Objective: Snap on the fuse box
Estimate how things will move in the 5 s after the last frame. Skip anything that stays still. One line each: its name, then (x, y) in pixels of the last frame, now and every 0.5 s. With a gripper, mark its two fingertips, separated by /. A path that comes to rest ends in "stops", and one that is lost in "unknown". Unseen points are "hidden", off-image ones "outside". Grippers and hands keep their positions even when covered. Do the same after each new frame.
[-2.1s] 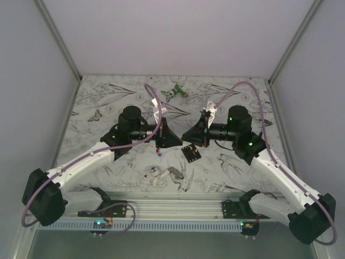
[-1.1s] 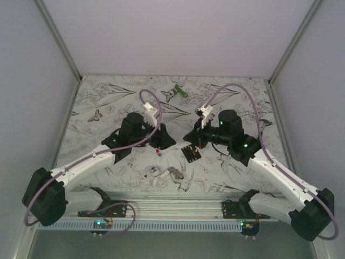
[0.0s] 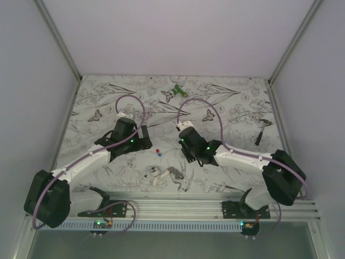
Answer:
black fuse box: (191, 153) (192, 154) (192, 154) (192, 154) (191, 154) hidden hidden (188, 148) (188, 146) (190, 147) (193, 149)
left gripper: (151, 144)/(149, 148) (150, 144)/(148, 148) (150, 143)/(148, 148) (150, 143)/(148, 148) (150, 143)/(148, 148) (150, 143)/(148, 148) (150, 143)/(148, 148) (150, 143)/(148, 147) (150, 142)/(148, 147) (149, 141)/(142, 148) (146, 140)/(133, 149)
right gripper: (185, 148)/(187, 151) (186, 151)/(189, 154) (186, 151)/(189, 154) (186, 151)/(189, 154) (185, 152)/(188, 156) (183, 154)/(188, 158) (182, 154)/(188, 157) (182, 148)/(189, 150) (181, 144)/(188, 146) (176, 141)/(183, 147) (168, 137)/(177, 150)

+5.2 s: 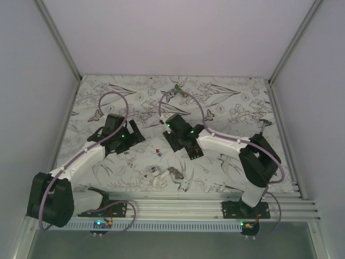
blue fuse: (160, 155) (159, 152) (158, 148) stops
left gripper: (145, 139)/(130, 149) (142, 142)/(126, 154) (141, 143)/(126, 156) (141, 144)/(126, 157) (141, 144)/(126, 157) (141, 145)/(127, 157) stops
right gripper: (164, 135)/(174, 151) (158, 139)/(168, 154) (158, 137)/(167, 150) (155, 136)/(165, 148) (151, 136)/(161, 148) (153, 136)/(163, 148) (160, 136)/(170, 150) (163, 137)/(172, 152) stops

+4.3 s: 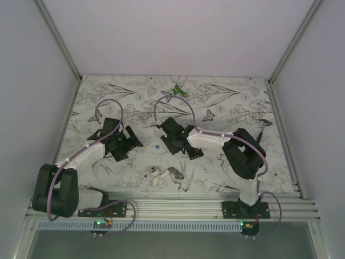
left gripper: (143, 146)/(128, 158) (143, 146)/(129, 158) (144, 146)/(129, 158) (146, 144)/(136, 153) (149, 141)/(143, 147) (148, 141)/(144, 146) (146, 142)/(142, 147) (146, 142)/(141, 147) (146, 142)/(141, 147) (147, 143)/(142, 147) (155, 141)/(151, 145)
right gripper: (162, 139)/(172, 154) (162, 139)/(173, 154) (162, 139)/(173, 154) (163, 140)/(175, 154) (163, 142)/(177, 155) (163, 143)/(177, 154) (163, 143)/(177, 153) (163, 143)/(177, 153) (163, 143)/(177, 153) (164, 142)/(177, 151) (170, 140)/(177, 146)

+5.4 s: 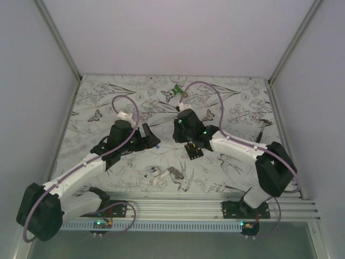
red fuse: hidden hidden (175, 137) hidden (174, 137) (175, 135) (177, 126) hidden hidden hidden hidden
left gripper: (160, 140)/(157, 145) (167, 139)/(165, 143) (174, 138)/(173, 141) (176, 138)/(175, 140) (175, 138)/(174, 140) (168, 138)/(168, 141) (159, 138)/(158, 141) (157, 139)/(154, 142) stops
right gripper: (174, 138)/(177, 141) (174, 136)/(176, 139) (173, 134)/(176, 137) (172, 133)/(175, 137) (172, 132)/(176, 138) (176, 132)/(181, 140) (181, 134)/(186, 141) (175, 122)/(183, 134) (169, 116)/(179, 129) stops

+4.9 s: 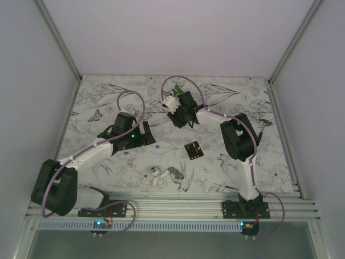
left gripper: (156, 141)/(153, 144) (156, 141)/(153, 144) (157, 140)/(154, 144) (158, 139)/(155, 143) (156, 139)/(152, 143) (155, 139)/(152, 143) (155, 139)/(152, 143) (156, 139)/(152, 143) (160, 139)/(155, 145) (166, 140)/(158, 147) (167, 139)/(160, 147)
right gripper: (169, 116)/(180, 128) (171, 118)/(180, 128) (170, 120)/(180, 132) (168, 122)/(178, 137) (168, 120)/(180, 134) (167, 121)/(180, 135) (167, 122)/(180, 135) (167, 122)/(180, 134) (171, 125)/(181, 134) (178, 129)/(182, 134) (179, 129)/(183, 136)

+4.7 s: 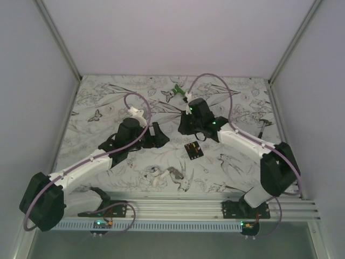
left gripper: (169, 139)/(161, 147) (166, 139)/(160, 146) (163, 139)/(158, 146) (158, 138)/(154, 145) (156, 138)/(153, 144) (157, 138)/(154, 144) (159, 138)/(155, 143) (163, 135)/(161, 138) (168, 133)/(167, 135) stops
right gripper: (178, 129)/(182, 134) (179, 129)/(184, 137) (180, 129)/(186, 140) (179, 129)/(188, 141) (178, 129)/(190, 141) (178, 129)/(189, 140) (178, 129)/(187, 139) (175, 133)/(179, 139) (171, 135)/(174, 139) (170, 134)/(171, 138) (169, 134)/(171, 138)

